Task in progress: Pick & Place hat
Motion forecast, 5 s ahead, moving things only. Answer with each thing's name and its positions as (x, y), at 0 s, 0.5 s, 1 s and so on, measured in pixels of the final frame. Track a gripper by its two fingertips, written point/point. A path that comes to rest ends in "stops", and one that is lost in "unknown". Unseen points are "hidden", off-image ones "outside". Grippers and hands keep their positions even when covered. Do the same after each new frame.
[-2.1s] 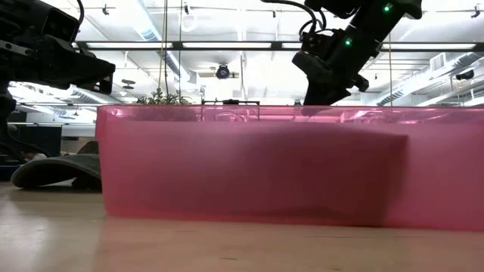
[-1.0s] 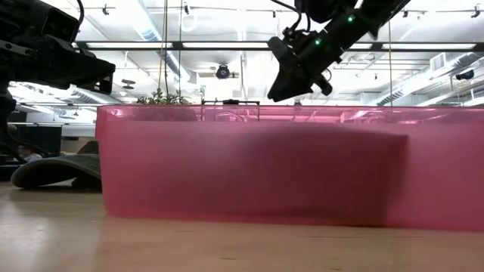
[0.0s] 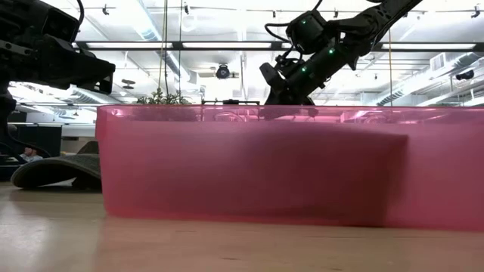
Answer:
pink translucent plastic bin: (295, 167) (295, 167) (295, 167) (295, 167) (296, 165) (292, 162) (288, 159) (290, 160) (291, 166) stops
robot's right gripper: (260, 113)/(265, 115) (255, 105)/(259, 108) (241, 136)/(246, 137) (236, 138)/(247, 143) (233, 151)/(245, 155) (232, 156)/(242, 160) (230, 158)/(240, 161) (234, 159)/(238, 160) (227, 154)/(228, 154) (223, 138)/(224, 138) (219, 142)/(228, 149)

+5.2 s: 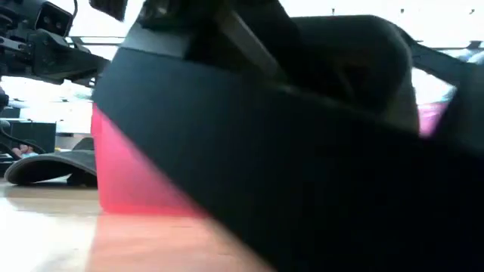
black cap: hidden hidden hidden hidden hidden (284, 75) (290, 92) (290, 103) (290, 112) (292, 121) (294, 131)
robot's right gripper: (215, 152)/(225, 159) (222, 157)/(229, 161) (217, 148)/(218, 148) (240, 107)/(240, 107) (265, 67)/(265, 67) (273, 50)/(273, 50) (276, 74)/(276, 74) (280, 76)/(280, 76) (294, 112)/(294, 112) (289, 144)/(290, 144) (283, 127)/(293, 128)

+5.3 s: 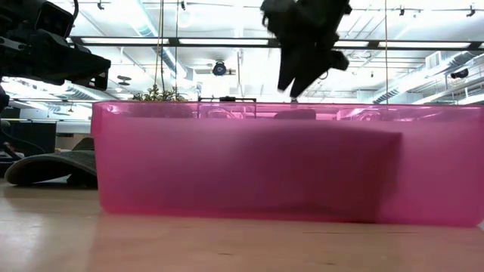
robot's left gripper: (113, 67)/(107, 65) (113, 67)/(107, 65) (113, 67)/(107, 65) (113, 67)/(107, 65) (113, 67)/(107, 65) (113, 67)/(107, 65) (113, 67)/(107, 65) (113, 67)/(107, 65) (113, 67)/(107, 65) outside outside
robot's right gripper: (284, 94)/(296, 100) (294, 49)/(296, 57) outside outside outside (414, 9)/(394, 22) (387, 66)/(375, 74) (392, 91)/(379, 97) stops

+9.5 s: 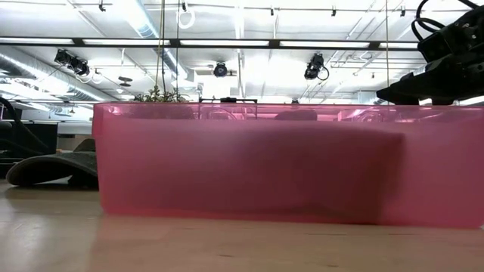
maroon cap: hidden hidden (15, 11) (53, 26) (221, 58) (253, 53) (264, 76) (275, 98) stops
robot's left gripper: outside outside outside outside (242, 14)/(242, 15) (286, 5)/(286, 6) (292, 47)/(289, 50) (294, 38)/(278, 61) (190, 73)/(179, 84) (124, 85)/(113, 88) (115, 124)/(106, 126)

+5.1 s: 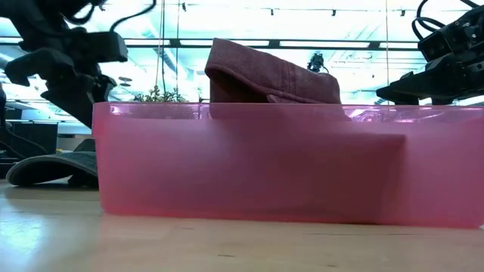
pink translucent plastic bin: (293, 165) (293, 165) (293, 165) (301, 165) (312, 165) stops
maroon cap: (275, 98) (275, 98) (275, 98) (281, 98) (288, 97) stops
dark grey cap: (76, 165) (76, 166) (112, 143) (168, 87) (220, 41) (264, 68) (274, 85) hidden hidden hidden hidden
robot's left gripper: (115, 130)/(107, 131) (104, 148)/(94, 149) (105, 139)/(104, 139) (157, 67)/(157, 67) (204, 26)/(204, 26) (255, 60)/(255, 60) (277, 70)/(277, 70) (291, 69)/(291, 69) (299, 65)/(299, 65) (315, 104)/(315, 104) (317, 111)/(321, 110)

